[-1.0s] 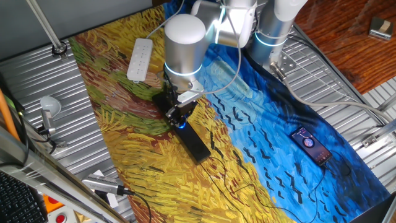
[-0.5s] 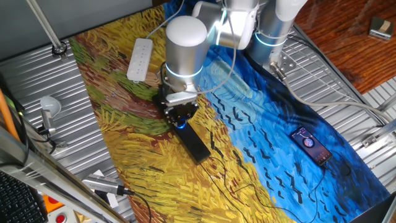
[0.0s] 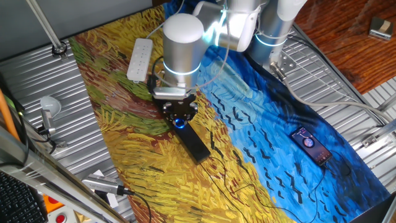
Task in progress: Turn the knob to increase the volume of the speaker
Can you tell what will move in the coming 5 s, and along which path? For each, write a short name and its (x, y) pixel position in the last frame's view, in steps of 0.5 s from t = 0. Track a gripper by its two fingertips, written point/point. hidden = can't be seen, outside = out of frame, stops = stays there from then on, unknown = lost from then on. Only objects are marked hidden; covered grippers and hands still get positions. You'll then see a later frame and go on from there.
gripper: (183, 123)/(177, 123) (183, 124)/(177, 123) (183, 125)/(177, 122) (183, 125)/(177, 122) (185, 125)/(174, 121) (190, 118)/(169, 113) (186, 115)/(170, 111) (180, 113)/(178, 112) (165, 107)/(165, 107) (155, 105)/(155, 105) (154, 105)/(154, 105)

